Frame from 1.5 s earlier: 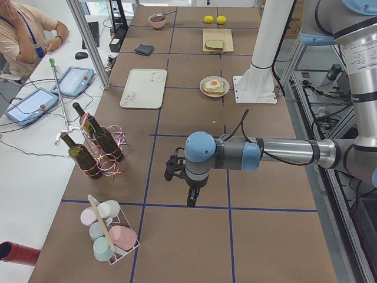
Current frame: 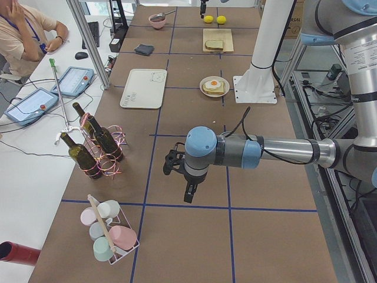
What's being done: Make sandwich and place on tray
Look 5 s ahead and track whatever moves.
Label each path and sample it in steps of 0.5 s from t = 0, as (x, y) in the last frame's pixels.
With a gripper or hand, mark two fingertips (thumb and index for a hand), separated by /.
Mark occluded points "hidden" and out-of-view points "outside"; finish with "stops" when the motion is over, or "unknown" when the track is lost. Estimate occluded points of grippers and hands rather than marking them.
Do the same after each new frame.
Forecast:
plain bread slice: (214, 45) (214, 45) (214, 45) (214, 45) (214, 45) (215, 45) (215, 45) (213, 50) (208, 57) (210, 78) (211, 83)
right gripper: (202, 18)/(203, 16) (205, 26)/(206, 24) (209, 34)/(209, 32) (212, 41)/(212, 39) (213, 42)/(213, 40) (213, 41)/(213, 39) (213, 40)/(213, 39) (210, 44)/(211, 42) (206, 50)/(207, 48) (208, 71)/(208, 69) (207, 73)/(208, 71)
hand on the left: (5, 14)/(13, 2) (6, 13)/(13, 2) (6, 12)/(14, 2) (6, 12)/(14, 2) (5, 12)/(12, 3) (5, 13)/(12, 5) (6, 14)/(14, 8) (9, 16)/(16, 9) (14, 17)/(20, 11) stops

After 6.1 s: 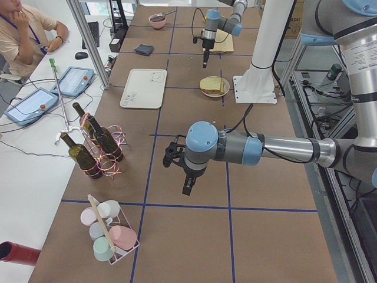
plain bread slice: (211, 84) (211, 84) (211, 84) (211, 84) (211, 84) (211, 84) (211, 84) (211, 84) (197, 79) (178, 74) (160, 68)
round white plate: (214, 87) (214, 87) (214, 87) (214, 87) (214, 87) (214, 87) (214, 87) (214, 86) (200, 82) (181, 76) (163, 70)
bread slice with fried egg: (214, 87) (214, 87) (214, 87) hidden hidden hidden hidden hidden hidden hidden (161, 70)
left gripper: (186, 195)/(187, 191) (167, 167)/(169, 164) (150, 140)/(152, 137) (174, 116)/(175, 113) (192, 100)/(193, 97) (200, 98)/(201, 95) (209, 96)/(210, 93) (211, 95)/(211, 93) (198, 91)/(199, 89) (182, 87)/(182, 85) (165, 82)/(165, 80)
right gripper: (204, 68)/(205, 66) (196, 46)/(197, 44) (188, 25)/(188, 22) outside outside outside outside outside outside outside outside
hand on the left: (11, 16)/(16, 12) (11, 16)/(16, 12) (13, 17)/(18, 13) (42, 30)/(49, 30) (61, 39)/(68, 42) (61, 41)/(68, 44) (62, 42)/(69, 45) (44, 24)/(48, 23) (34, 18)/(38, 16) (29, 17)/(32, 14) (23, 17)/(26, 13)

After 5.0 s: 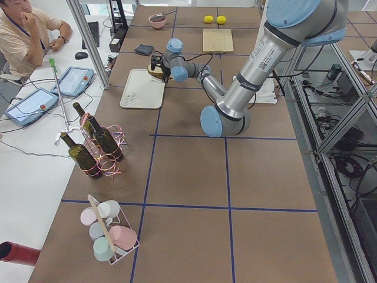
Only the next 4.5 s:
plain bread slice: (159, 68) (145, 75) (143, 78) (142, 81) stops
round white plate: (162, 70) (147, 76) (145, 80) (145, 83) stops
bread slice with fried egg: (161, 70) (147, 77) (144, 81) (144, 84) stops
left gripper: (164, 82)/(164, 80) (149, 89)/(150, 86) (152, 92)/(153, 89) (158, 95)/(160, 92) (165, 111)/(167, 108) (173, 148)/(175, 145) (181, 186)/(183, 182) (184, 202)/(186, 198) (185, 204)/(187, 200) (187, 204)/(189, 200)
hand on the left: (23, 16)/(26, 13) (21, 16)/(24, 13) (19, 16)/(23, 12) (18, 15)/(21, 11) (21, 18)/(26, 14) (33, 27)/(39, 26) (46, 36)/(52, 38) (47, 45)/(52, 49) (44, 51)/(48, 55) (44, 53)/(49, 56)

